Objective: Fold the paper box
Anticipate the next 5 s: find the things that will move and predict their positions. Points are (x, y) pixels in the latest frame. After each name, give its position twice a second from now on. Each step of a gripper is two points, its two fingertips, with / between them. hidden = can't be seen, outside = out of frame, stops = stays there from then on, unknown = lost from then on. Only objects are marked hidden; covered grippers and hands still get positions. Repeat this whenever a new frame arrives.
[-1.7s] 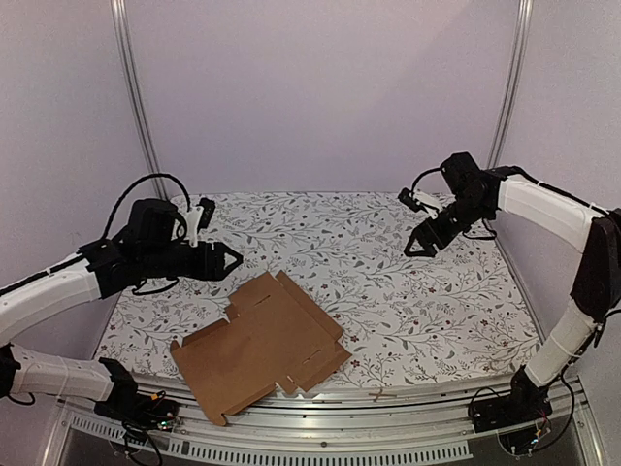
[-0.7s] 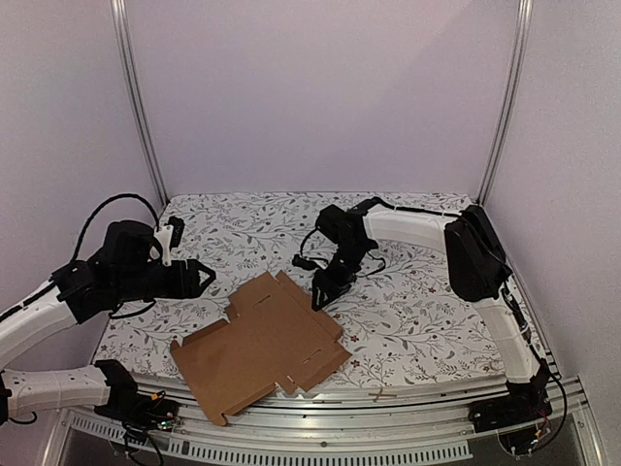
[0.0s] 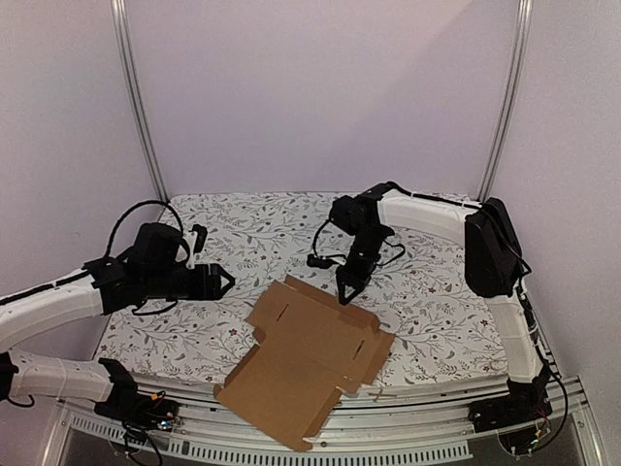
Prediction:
brown cardboard box: (304, 357) (322, 351) (336, 347) (343, 344) (344, 342) (344, 340) (343, 339) (343, 338) (345, 328) (353, 302) (353, 288)
robot's left gripper: (213, 284)/(235, 282) (256, 290)/(276, 290) (285, 292)/(292, 293) (296, 292)/(296, 292) (295, 292)/(295, 292) (294, 292)/(294, 292) (293, 291)/(294, 291) (294, 290)/(294, 290) (292, 289)/(296, 289) (252, 269)/(269, 273) (255, 269)/(271, 271)
robot's right gripper: (344, 303)/(344, 303) (359, 287)/(359, 287) (367, 284)/(367, 283) (376, 290)/(377, 284) (388, 286)/(389, 283) (385, 283)/(388, 276) (384, 286)/(387, 279) (385, 286)/(386, 283) (385, 281)/(386, 280) (393, 244)/(393, 243) (379, 232)/(379, 232)

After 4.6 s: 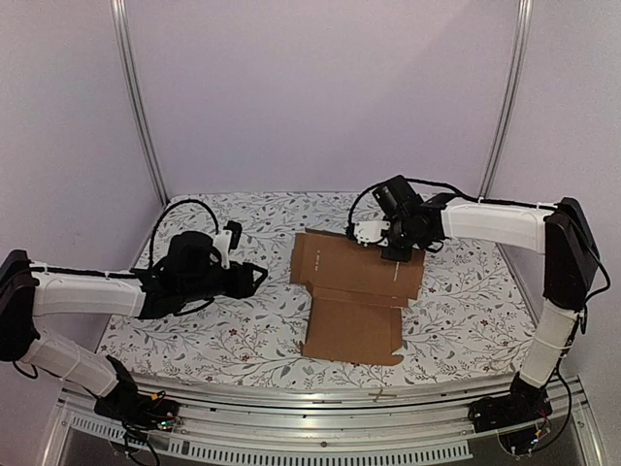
brown cardboard box: (355, 295) (352, 286) (353, 284) (355, 286) (356, 288) (357, 289) (352, 298) (346, 313) (343, 313) (347, 310) (352, 309)
robot's left gripper: (249, 270)/(266, 273) (265, 264)/(280, 266) (256, 238)/(272, 239) (274, 213)/(290, 214) (288, 227)/(304, 230) (292, 230)/(306, 234) (284, 221)/(293, 231) (293, 224)/(299, 233) (305, 239)/(306, 242) (301, 241)/(304, 245) (256, 245)/(266, 251)
robot's right gripper: (387, 242)/(388, 242) (378, 229)/(379, 229) (379, 229)/(379, 228) (380, 230)/(380, 230) (380, 232)/(380, 232) (380, 233)/(380, 232) (377, 246)/(377, 245) (378, 257)/(378, 257) (382, 262)/(382, 261) (380, 250)/(380, 249) (379, 250)/(379, 250)

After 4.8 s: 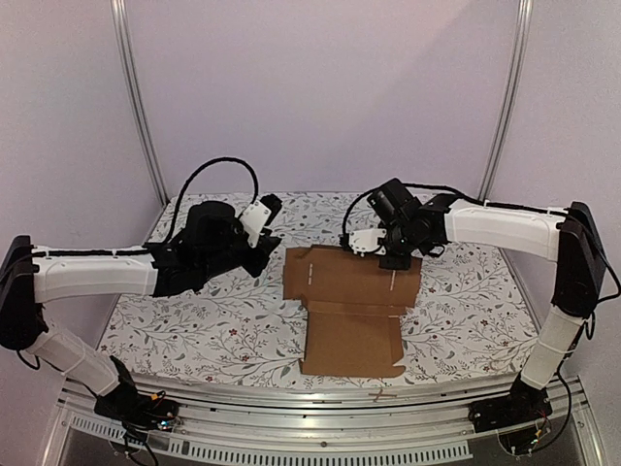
brown cardboard box: (353, 308) (351, 310) (357, 311) (361, 312) (361, 312) (362, 308) (361, 304) (366, 301) (372, 300) stops
robot's left gripper: (271, 234)/(279, 241) (265, 259)/(275, 263) (292, 267)/(301, 274) (305, 279)/(315, 289) (309, 278)/(321, 291) (313, 277)/(326, 288) (311, 272)/(318, 276) (314, 264)/(320, 267) (324, 265)/(331, 270) (335, 261)/(340, 267) (324, 274)/(332, 282)
robot's right gripper: (382, 252)/(382, 252) (373, 249)/(373, 249) (373, 248)/(373, 247) (376, 250)/(376, 250) (376, 251)/(376, 250) (377, 252)/(377, 251) (377, 251)/(377, 250) (373, 252)/(374, 228) (387, 256)/(390, 235) (389, 280)/(391, 266) (389, 276)/(392, 268)

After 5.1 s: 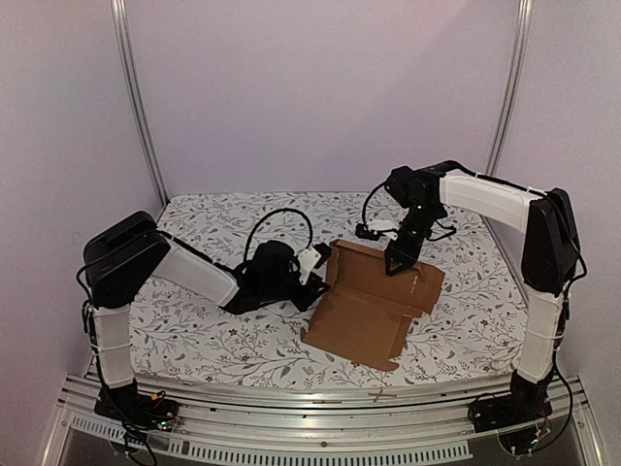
robot's left gripper: (321, 280)/(328, 287) (320, 263)/(329, 271) (336, 261)/(342, 266) (339, 259)/(341, 260) (337, 258)/(340, 260) (340, 260)/(342, 262) (335, 257)/(337, 258) (311, 271)/(327, 281) (294, 245)/(315, 254) (315, 247)/(332, 252) (315, 249)/(331, 254)
robot's right gripper: (389, 273)/(393, 266) (390, 273)/(394, 265) (391, 273)/(394, 266) (391, 273)/(395, 266) (388, 277)/(393, 271) (387, 280)/(392, 274) (381, 279)/(388, 274) (376, 261)/(384, 253) (372, 256)/(379, 247) (375, 273)/(383, 262) (377, 275)/(385, 263)

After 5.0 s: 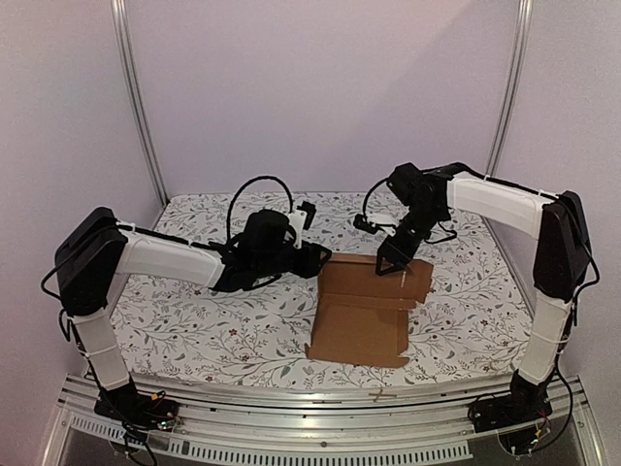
brown cardboard box: (366, 306) (366, 303) (367, 304) (368, 305) (366, 311) (363, 318) (361, 320) (357, 322) (345, 328) (343, 335) (343, 338)
robot's left gripper: (315, 249)/(330, 254) (310, 251)/(326, 256) (315, 210)/(334, 217) (360, 241)/(374, 251) (351, 252)/(365, 260) (355, 257)/(367, 265) (356, 259)/(367, 267) (354, 260)/(366, 268) (354, 261)/(365, 269) (340, 236)/(354, 245) (319, 256)/(336, 269)
robot's right gripper: (378, 273)/(386, 261) (413, 268)/(422, 253) (424, 256)/(434, 243) (416, 254)/(421, 246) (401, 261)/(402, 259) (419, 252)/(422, 245) (410, 272)/(413, 265) (406, 282)/(408, 274) (398, 287)/(401, 280) (420, 273)/(426, 266) (423, 300)/(426, 286)

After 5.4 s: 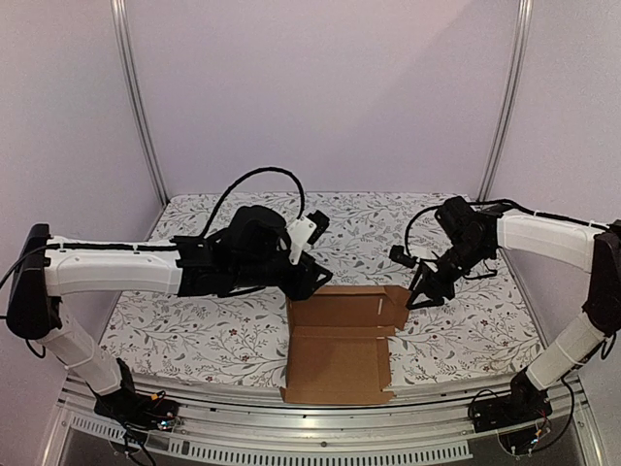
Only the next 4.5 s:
brown cardboard box: (343, 341) (333, 327) (331, 339) (331, 345) (330, 343) (323, 340) (321, 338) (322, 337) (324, 333) (327, 324)
robot's left gripper: (315, 263)/(331, 276) (311, 264)/(327, 280) (315, 271)/(325, 293) (323, 286)/(325, 294) (323, 302)/(323, 303) (309, 316)/(309, 316) (309, 315)/(309, 315) (310, 316)/(310, 316) (313, 316)/(313, 316) (311, 300)/(311, 300)
robot's right gripper: (409, 306)/(410, 294) (391, 282)/(391, 282) (389, 296)/(389, 296) (391, 304)/(391, 304) (391, 310)/(394, 309) (409, 312)/(410, 310) (387, 342)/(387, 342) (379, 341)/(379, 341) (370, 343)/(371, 343) (408, 265)/(411, 264)

